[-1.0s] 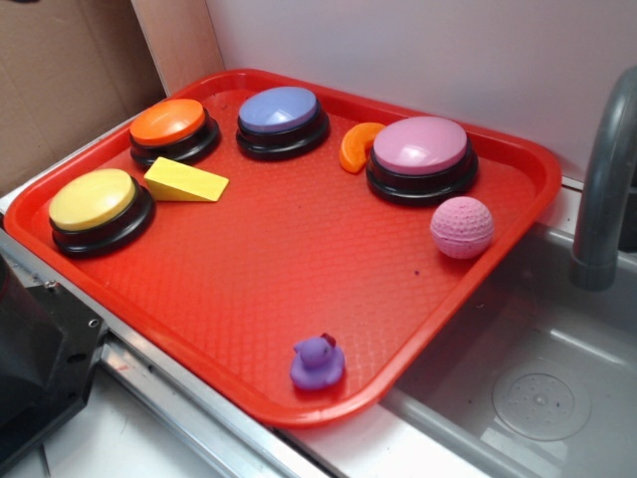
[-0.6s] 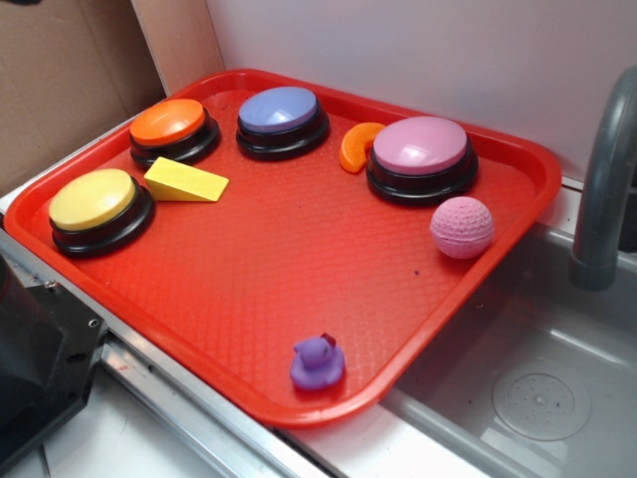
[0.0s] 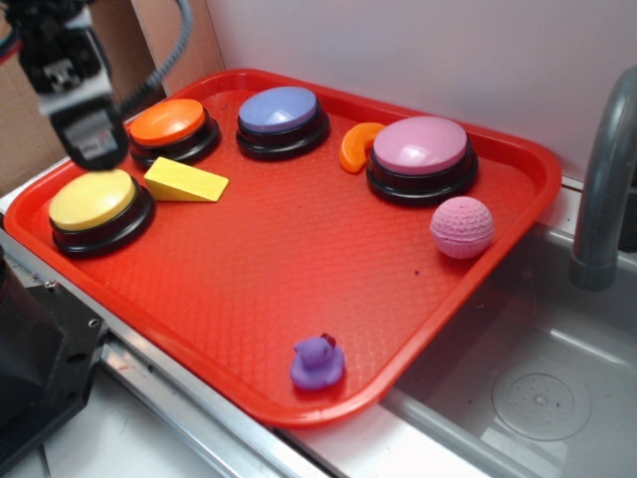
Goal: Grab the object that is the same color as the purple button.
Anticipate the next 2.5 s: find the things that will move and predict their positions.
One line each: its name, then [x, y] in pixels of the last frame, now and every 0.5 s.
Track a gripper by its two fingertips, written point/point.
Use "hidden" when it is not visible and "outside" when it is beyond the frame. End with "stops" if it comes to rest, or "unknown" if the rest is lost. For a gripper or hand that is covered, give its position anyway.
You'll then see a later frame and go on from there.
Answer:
robot's right gripper: [97, 91]/[114, 142] [238, 207]/[217, 287] [324, 290]/[299, 375] [342, 330]/[319, 412] [334, 349]/[326, 390] [334, 352]/[329, 390]

